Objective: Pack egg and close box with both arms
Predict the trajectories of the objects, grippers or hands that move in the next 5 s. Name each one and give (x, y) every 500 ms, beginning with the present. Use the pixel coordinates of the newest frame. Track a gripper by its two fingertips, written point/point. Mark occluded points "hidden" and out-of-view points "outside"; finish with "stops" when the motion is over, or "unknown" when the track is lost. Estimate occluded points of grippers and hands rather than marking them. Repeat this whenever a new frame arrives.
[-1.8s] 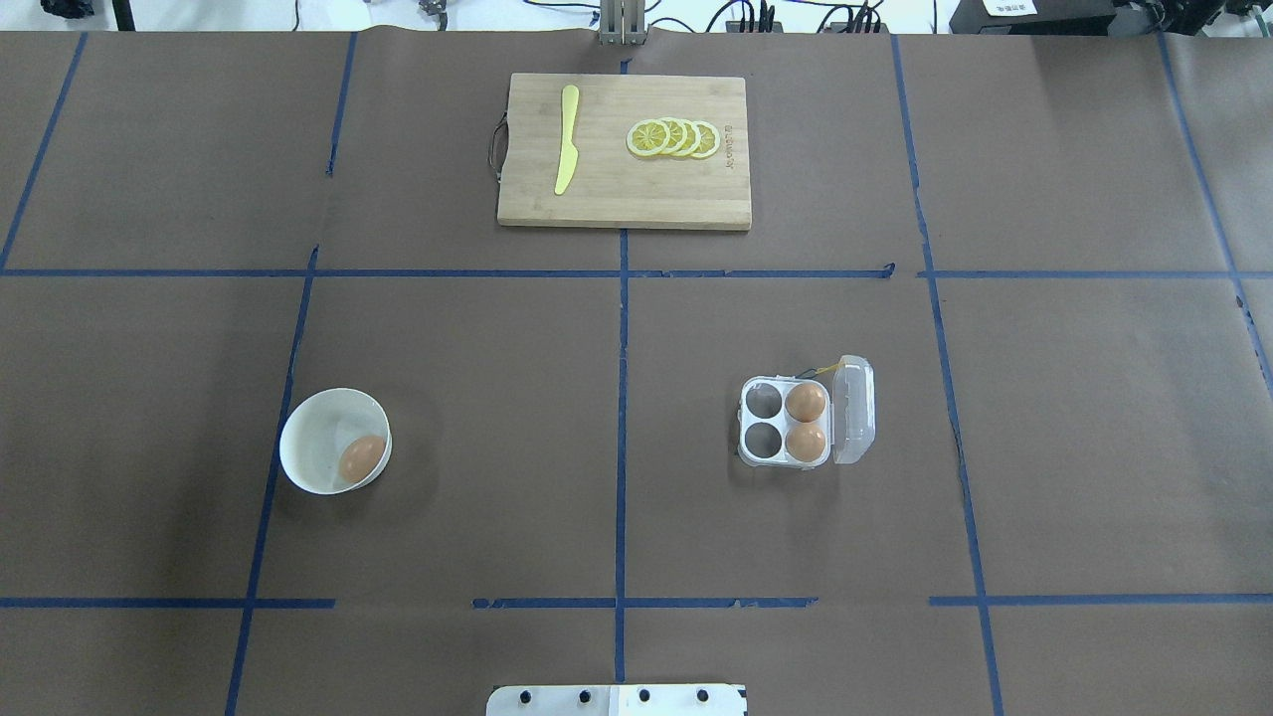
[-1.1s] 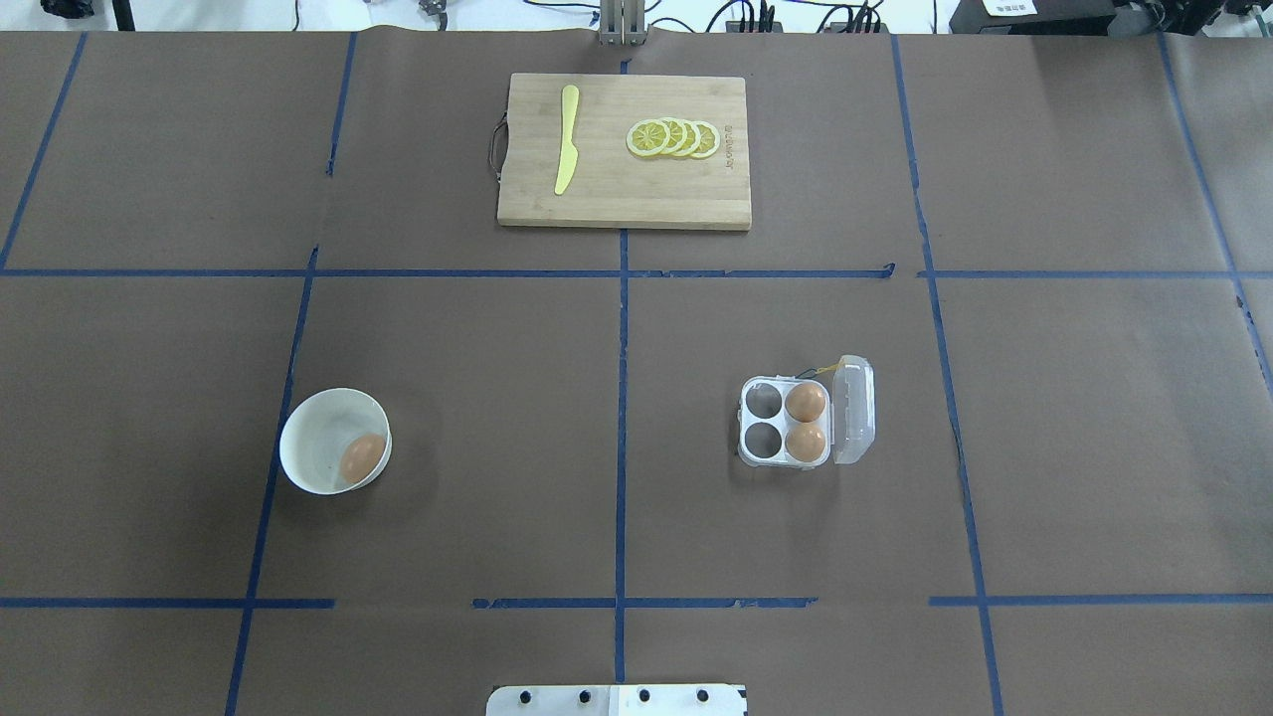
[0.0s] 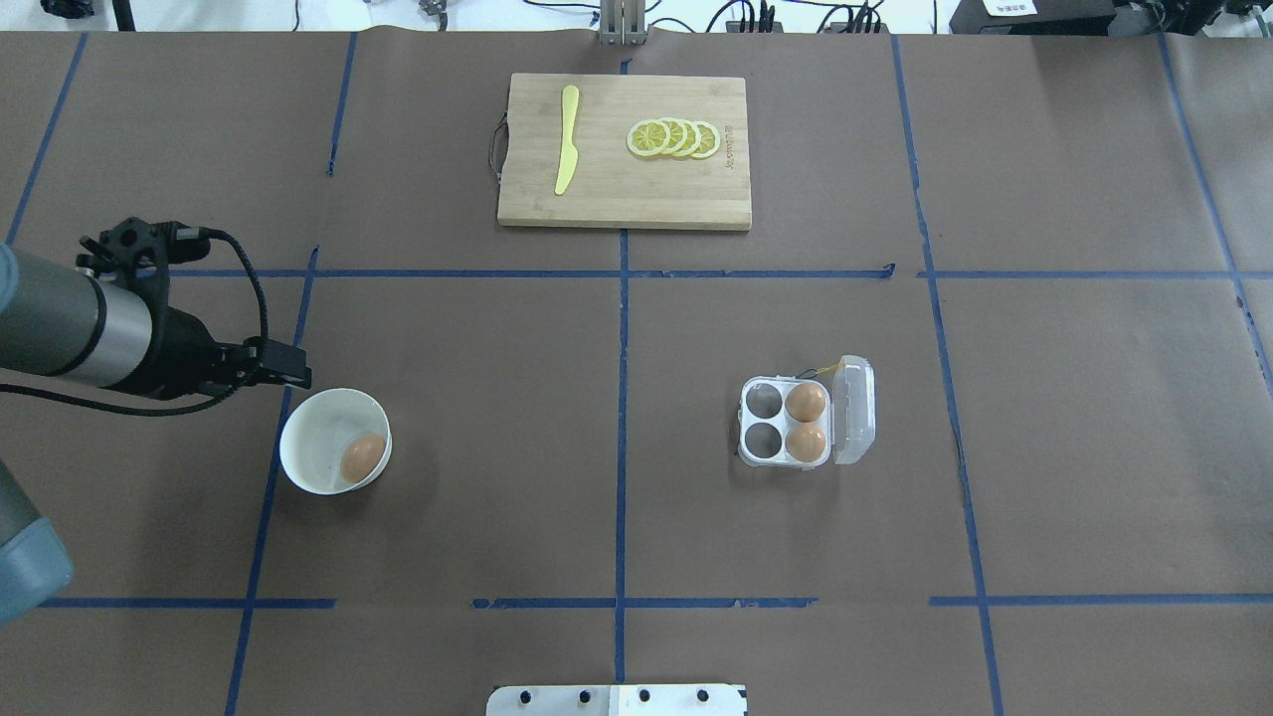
brown egg: (360, 457) (360, 457) (359, 459) (359, 460) (357, 462) (352, 464) (348, 467) (346, 462) (433, 384) (592, 358) (685, 370)
robot's left gripper: (227, 384)/(304, 377) (283, 411)/(351, 406) (305, 428)/(367, 426) (311, 446)/(372, 445) (316, 460)/(375, 459) (321, 461)/(374, 461) (326, 462)/(368, 462) (330, 451)/(369, 450) (394, 367)/(433, 364) (589, 353)/(627, 347) (697, 385)/(734, 382)

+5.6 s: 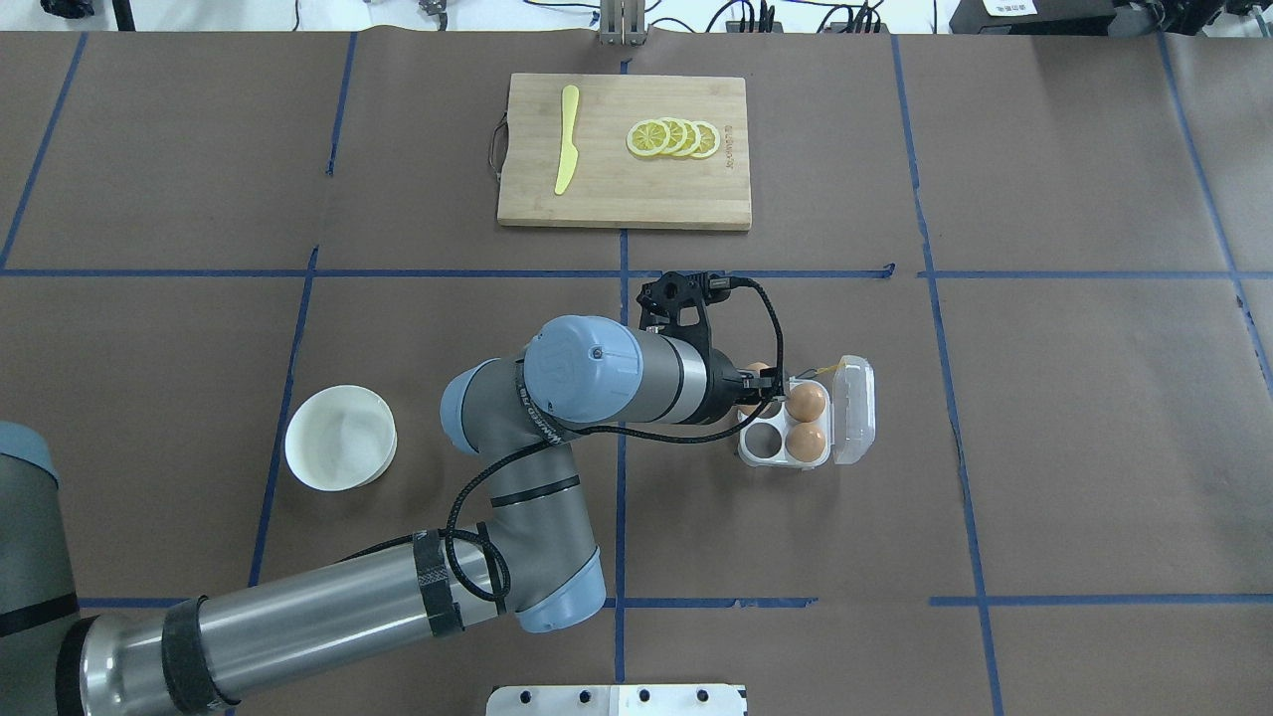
robot's left gripper: (737, 395)/(776, 392) (724, 398)/(795, 388) (679, 374)/(751, 361) (559, 337)/(636, 322) (415, 238)/(499, 227) (306, 192)/(391, 193) (183, 165)/(268, 181) (49, 189)/(133, 215) outside outside outside
robot's right gripper: outside outside outside (1137, 278)/(1195, 293) (1028, 364)/(1029, 364) (901, 427)/(901, 427) (739, 416)/(739, 416) (650, 332)/(678, 338) (796, 234)/(877, 241) (1097, 198)/(1181, 185) outside

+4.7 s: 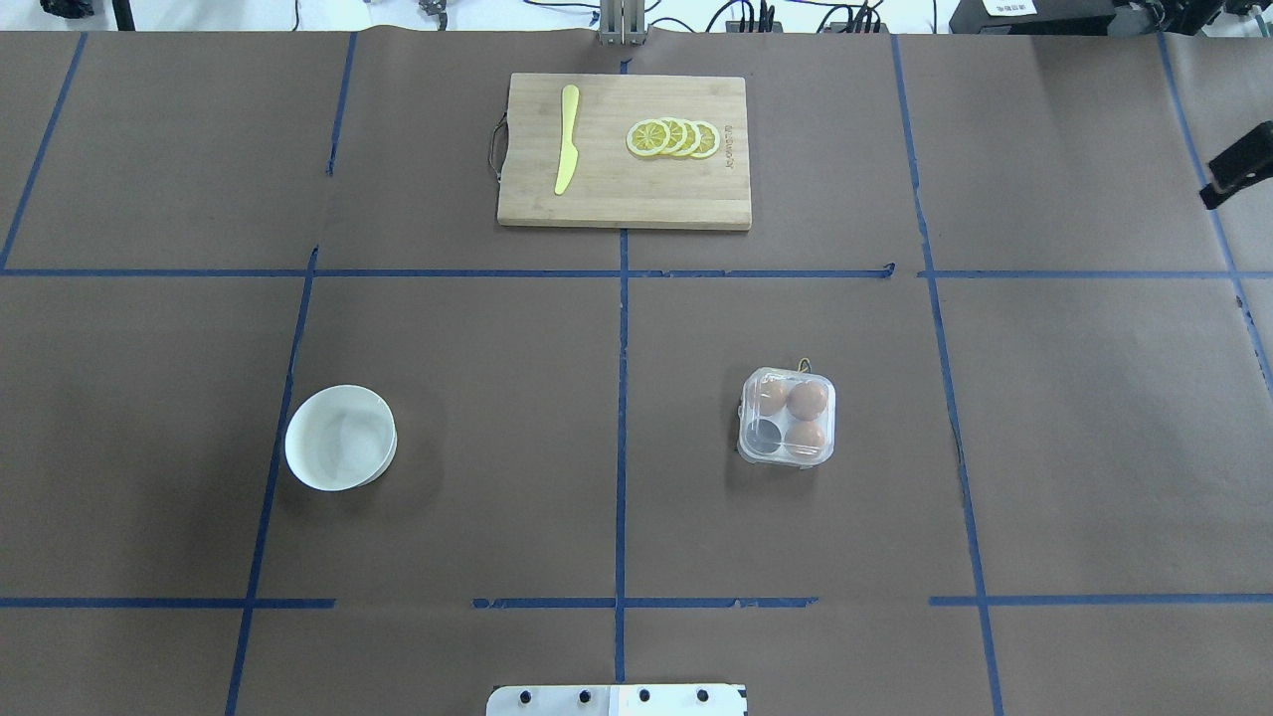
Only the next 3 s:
robot's right gripper: (1190, 206)/(1271, 193) outside outside outside stops

